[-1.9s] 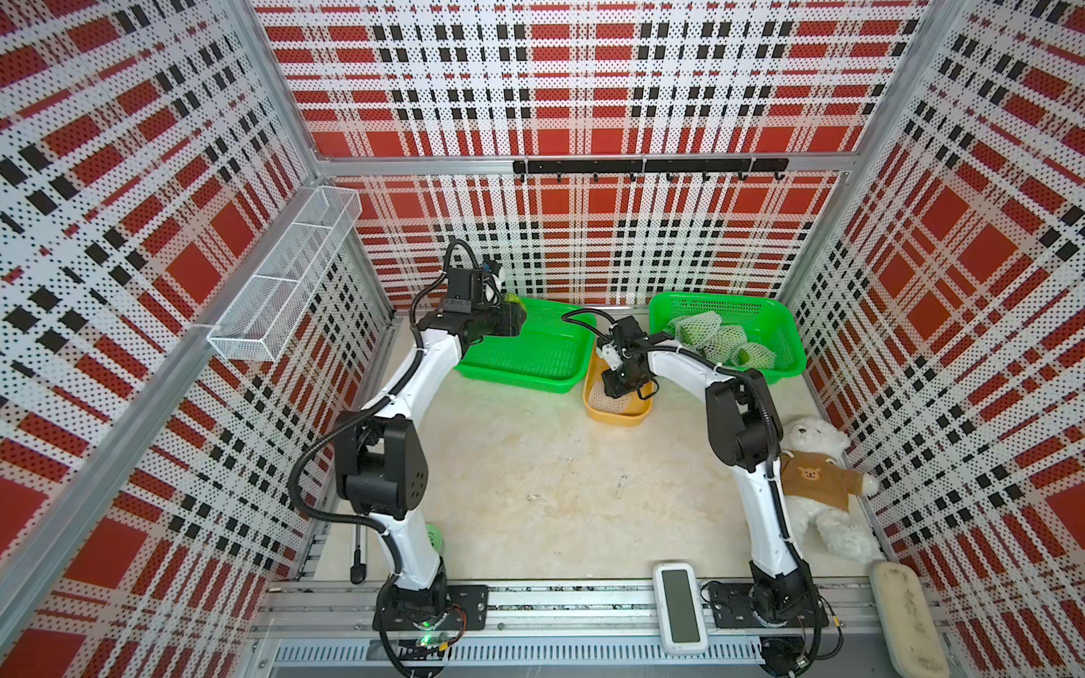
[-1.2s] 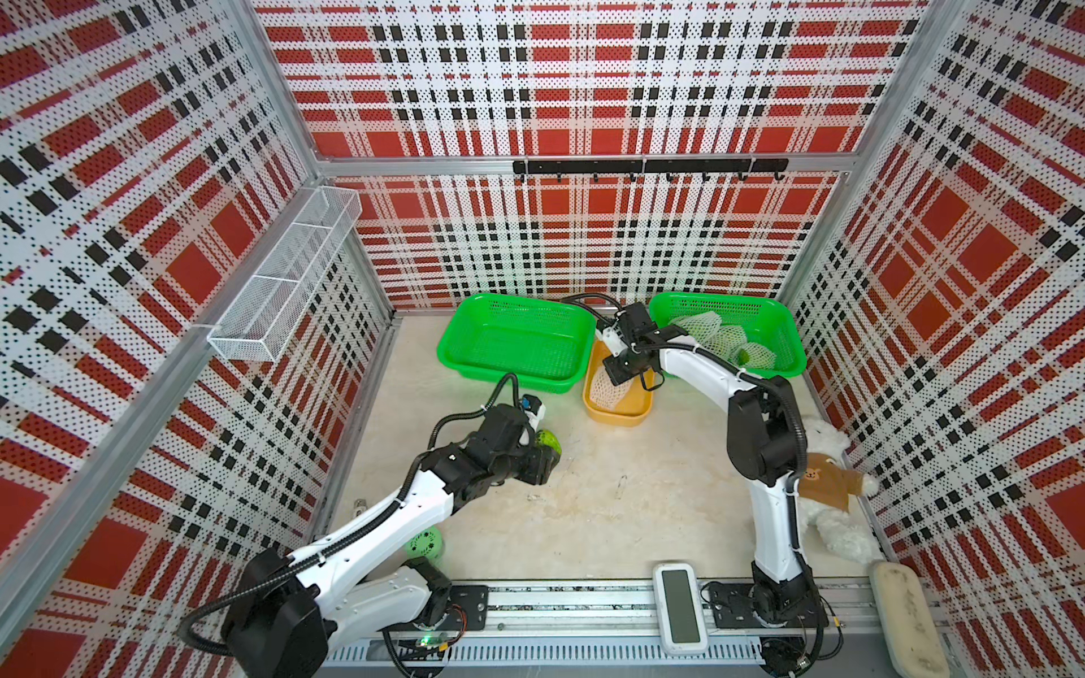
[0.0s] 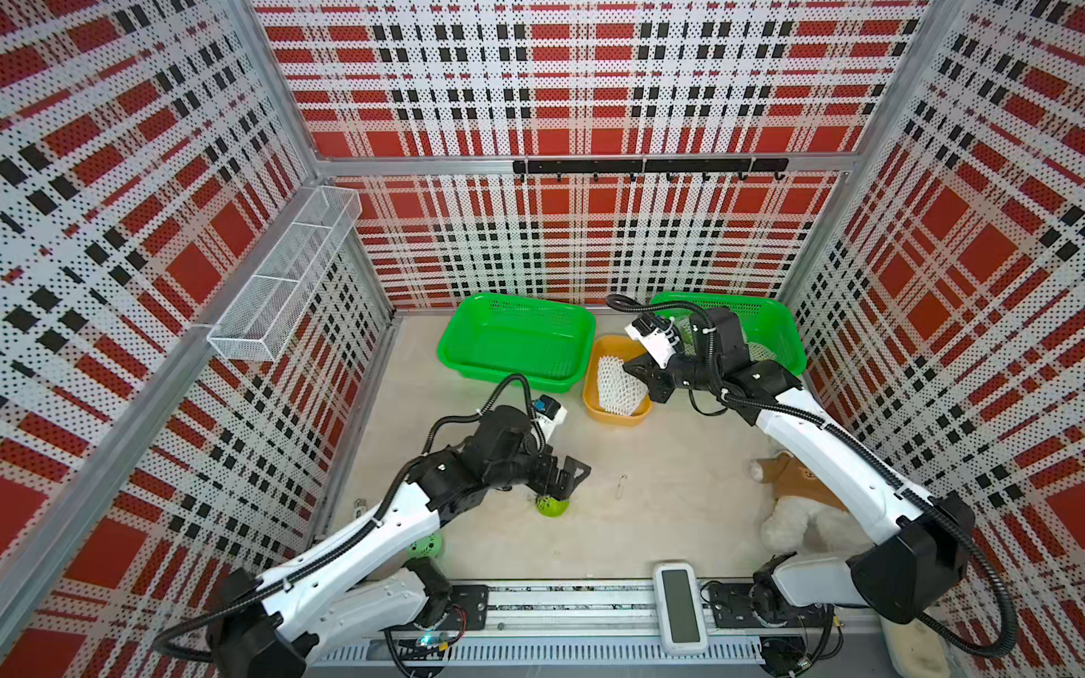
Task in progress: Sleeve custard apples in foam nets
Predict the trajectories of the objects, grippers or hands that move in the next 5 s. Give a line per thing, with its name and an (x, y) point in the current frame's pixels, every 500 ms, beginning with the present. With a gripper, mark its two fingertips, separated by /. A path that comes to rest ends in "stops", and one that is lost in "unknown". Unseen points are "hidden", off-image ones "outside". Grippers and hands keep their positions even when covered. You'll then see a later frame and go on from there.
white foam net: (621, 385) (594, 446) (589, 446) (565, 402) (547, 370) (542, 366) (546, 379) (568, 409) (583, 428) (596, 399) (602, 371)
robot's left gripper: (552, 451)/(588, 471) (543, 426)/(568, 439) (563, 432)/(570, 438) (548, 408)/(549, 409) (518, 375)/(518, 375) (516, 378)/(516, 379) (517, 387)/(517, 388) (548, 413)/(548, 415) (556, 424)/(555, 425) (571, 387)/(580, 414) (586, 402)/(586, 403)
robot's right gripper: (623, 369)/(624, 367) (593, 435)/(593, 433) (586, 430)/(586, 427) (593, 421)/(607, 383) (570, 400)/(570, 399) (571, 406)/(565, 390) (584, 386)/(580, 372) (595, 395)/(587, 378) (592, 411)/(589, 405) (604, 388)/(604, 387) (618, 343)/(618, 342)

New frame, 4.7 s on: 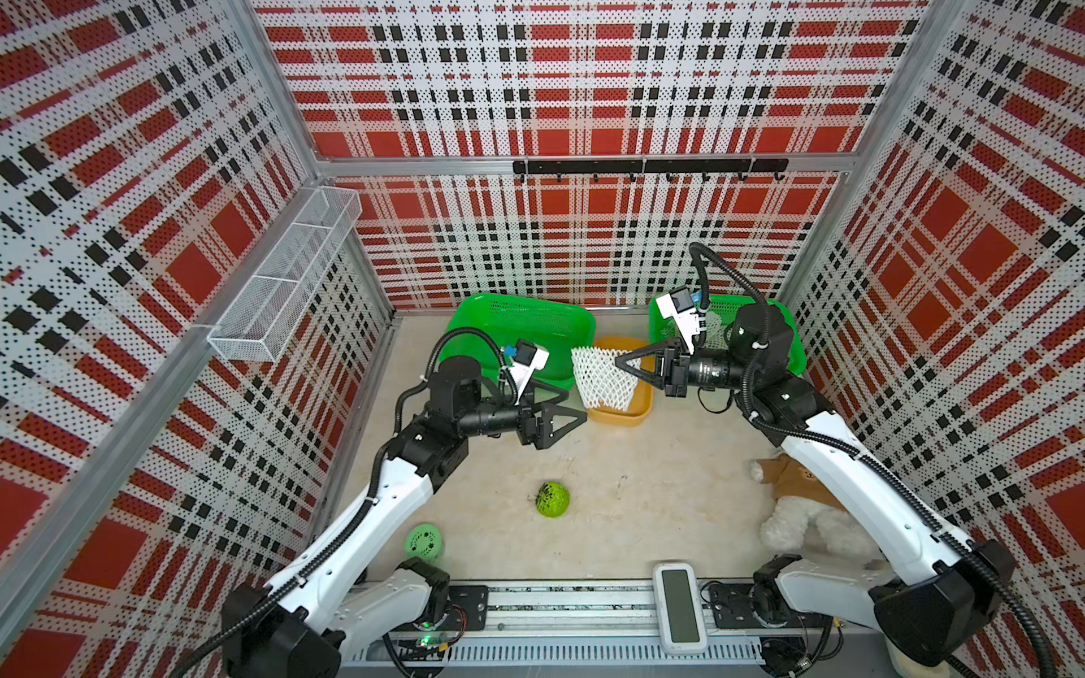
white foam net: (604, 378) (601, 367) (598, 355) (594, 355) (590, 364) (591, 368) (575, 416) (544, 476) (543, 484) stops
robot's left gripper: (569, 395)/(585, 417) (591, 399)/(592, 399) (591, 382)/(592, 382) (593, 372)/(593, 372) (597, 368)/(598, 377) (572, 375)/(576, 395) (504, 404)/(533, 414) (483, 433)/(521, 438) (483, 431)/(522, 437) (488, 428)/(527, 435) (494, 429)/(532, 437)
robot's right gripper: (616, 362)/(616, 361) (620, 336)/(620, 336) (616, 338)/(616, 337) (608, 347)/(608, 346) (601, 358)/(601, 357) (612, 355)/(612, 354) (577, 422)/(577, 421) (550, 470)/(551, 468) (554, 486)/(554, 484) (554, 470)/(555, 468) (554, 491)/(554, 489)

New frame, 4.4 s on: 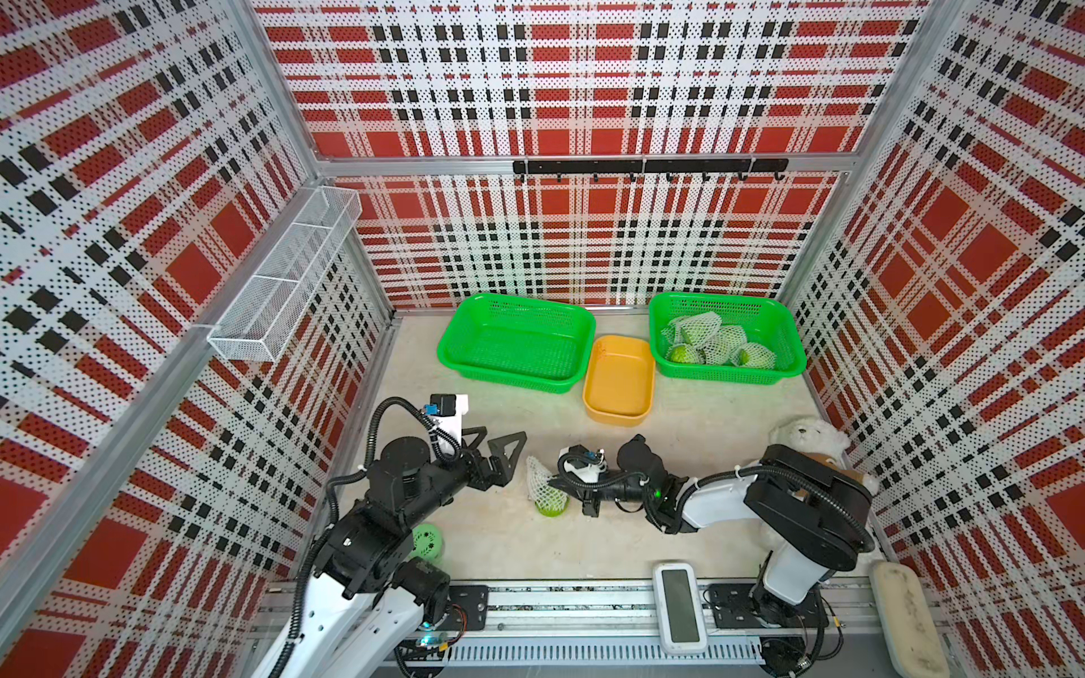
robot's left gripper: (487, 429)/(525, 436) (493, 428)/(531, 436) (495, 429)/(533, 437) (499, 428)/(537, 436) (510, 446)/(546, 459) (523, 480)/(559, 503) (517, 475)/(555, 496) (515, 479)/(554, 497) (513, 477)/(552, 493) (511, 457)/(550, 473) (508, 460)/(547, 475)
robot's right gripper: (549, 482)/(549, 480) (557, 487)/(557, 485) (544, 485)/(545, 483) (563, 499)/(564, 497) (547, 498)/(548, 496) (547, 502)/(548, 494) (546, 498)/(554, 477) (548, 503)/(562, 470) (551, 512)/(563, 473) (546, 513)/(555, 470) (544, 520)/(546, 483)

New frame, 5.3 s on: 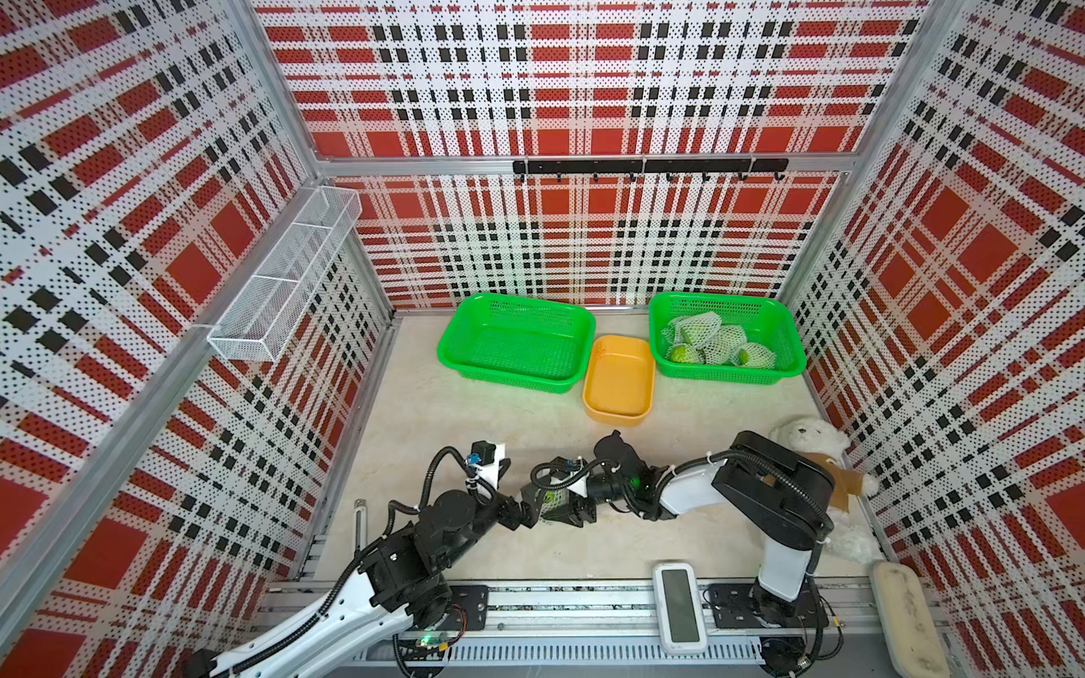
green custard apple: (553, 498) (554, 500) (556, 502) (562, 472) (584, 436) (647, 377) (718, 344) (751, 342) (767, 321) stops
white foam net: (553, 495) (554, 497) (556, 498) (562, 471) (587, 432) (649, 373) (719, 342) (751, 341) (767, 319) (768, 314) (762, 320)
robot's left gripper: (510, 461)/(549, 477) (510, 461)/(548, 476) (509, 460)/(548, 475) (508, 454)/(547, 471) (519, 431)/(557, 458) (535, 423)/(571, 455) (524, 416)/(560, 447) (528, 413)/(563, 441) (529, 411)/(563, 438) (526, 406)/(560, 431) (526, 403)/(559, 428)
robot's right gripper: (544, 517)/(545, 487) (546, 520)/(548, 485) (548, 519)/(552, 484) (550, 509)/(555, 480) (578, 441)/(585, 435) (648, 366)/(656, 381) (704, 334)/(706, 357) (750, 330)/(745, 354) (768, 307)/(759, 333) (771, 294)/(764, 322) (765, 287)/(758, 323)

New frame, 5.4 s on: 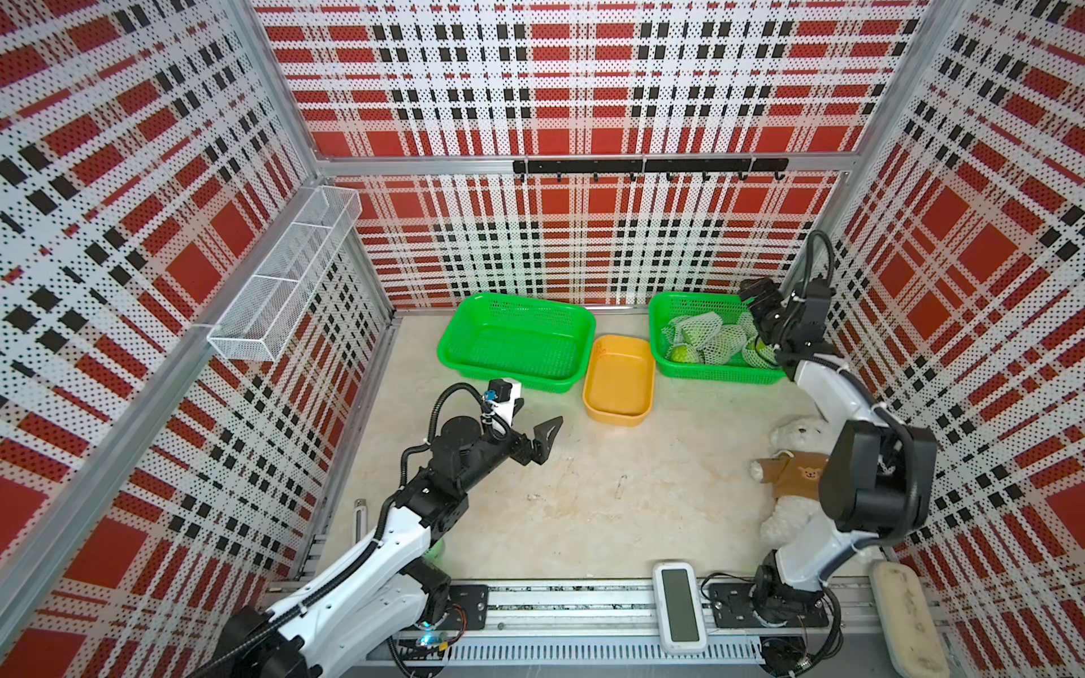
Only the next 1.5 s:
robot's left gripper: (522, 401)/(559, 419) (453, 386)/(496, 391) (455, 389)/(493, 396) (457, 394)/(496, 402)
robot's right gripper: (743, 282)/(760, 313) (685, 381)/(727, 377) (691, 387)/(735, 379) (711, 399)/(753, 400)

